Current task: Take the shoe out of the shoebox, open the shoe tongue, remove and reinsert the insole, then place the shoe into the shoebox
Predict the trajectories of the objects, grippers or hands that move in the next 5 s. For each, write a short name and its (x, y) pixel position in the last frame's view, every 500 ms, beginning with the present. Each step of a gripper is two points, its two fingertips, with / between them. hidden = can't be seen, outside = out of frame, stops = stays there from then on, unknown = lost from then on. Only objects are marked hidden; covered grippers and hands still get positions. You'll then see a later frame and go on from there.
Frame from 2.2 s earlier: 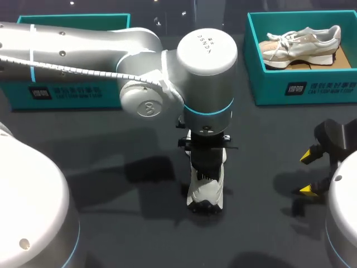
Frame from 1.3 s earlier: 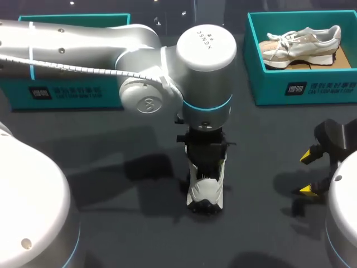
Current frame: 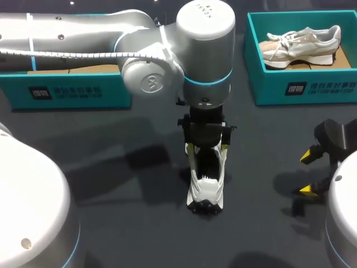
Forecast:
robot's left gripper: (220, 147)/(195, 146) (215, 128)/(200, 128) (212, 120)/(200, 121) (209, 137)/(200, 137) (209, 155)/(200, 155) (209, 157)/(200, 157) (210, 157)/(193, 158) (210, 155)/(176, 160) (208, 158)/(177, 172) (205, 156)/(185, 182) (200, 167)/(191, 198)

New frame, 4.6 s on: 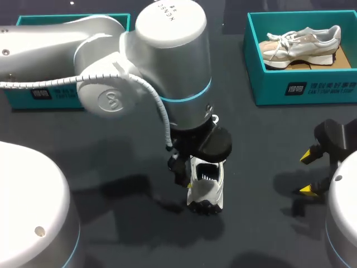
white sneaker with black logo: (206, 165) (206, 165) (206, 165) (206, 165) (206, 165) (206, 165) (206, 162) (206, 155) (184, 114) (161, 73) (152, 57)
robot's left gripper: (205, 158)/(188, 186) (201, 169)/(193, 200) (205, 177)/(200, 208) (209, 183)/(206, 214) (208, 187)/(205, 217) (209, 191)/(206, 214) (206, 199)/(205, 208) (206, 199)/(205, 204) (189, 162)/(187, 167) (157, 109)/(156, 114) (142, 90)/(141, 95)

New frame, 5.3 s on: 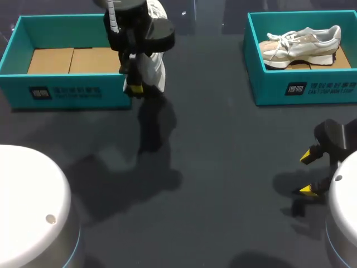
white sneaker with black logo: (146, 47) (104, 22) (58, 4) (41, 4) (35, 5) (44, 8) (49, 12) (53, 15) (55, 21) (56, 27) (59, 39)
robot's left gripper: (139, 87)/(138, 91) (94, 54)/(92, 58) (46, 23)/(44, 26) (17, 19)/(14, 22) (6, 19)/(2, 21) (6, 22)/(1, 24) (1, 22)/outside outside (2, 25)/outside (6, 34)/(0, 33) (11, 43)/(5, 42)

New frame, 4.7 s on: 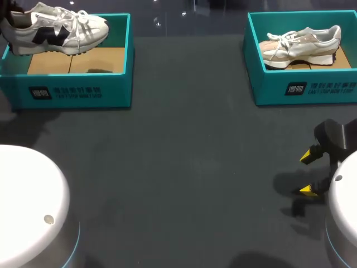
white sneaker with black logo: (56, 30) (61, 46) (66, 57) (70, 63) (73, 68) (75, 70) stops
robot's left gripper: (6, 34)/(0, 33) (13, 49)/(8, 48) (20, 57)/(15, 56) (25, 64)/(20, 63) (30, 70)/(25, 69) (32, 74)/(27, 73) (33, 77)/(28, 76) (36, 80)/(27, 78) (41, 78)/(21, 74) (44, 70)/(16, 66) (35, 56)/(5, 53)

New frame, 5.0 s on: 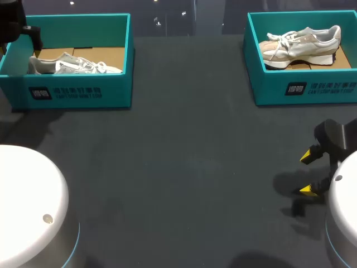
robot's left gripper: (35, 56)/(5, 53) (19, 42)/outside (11, 38)/outside stops
robot's right gripper: (303, 194)/(302, 166) (303, 194)/(302, 166) (303, 194)/(302, 166) (304, 166)/(311, 144) (309, 113)/(330, 98) (314, 99)/(337, 84) (320, 84)/(348, 73) (328, 52)/outside (323, 32)/(353, 26) (322, 24)/(350, 19) (324, 21)/(353, 16)

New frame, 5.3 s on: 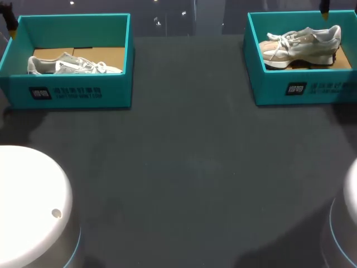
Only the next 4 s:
robot's right gripper: (326, 20)/(354, 15) (327, 24)/(354, 19) (326, 30)/(353, 25) (327, 34)/(353, 30) (327, 39)/(351, 36) (326, 44)/(347, 41) (326, 47)/(343, 46) (326, 50)/(341, 49) (332, 51)/(337, 50)

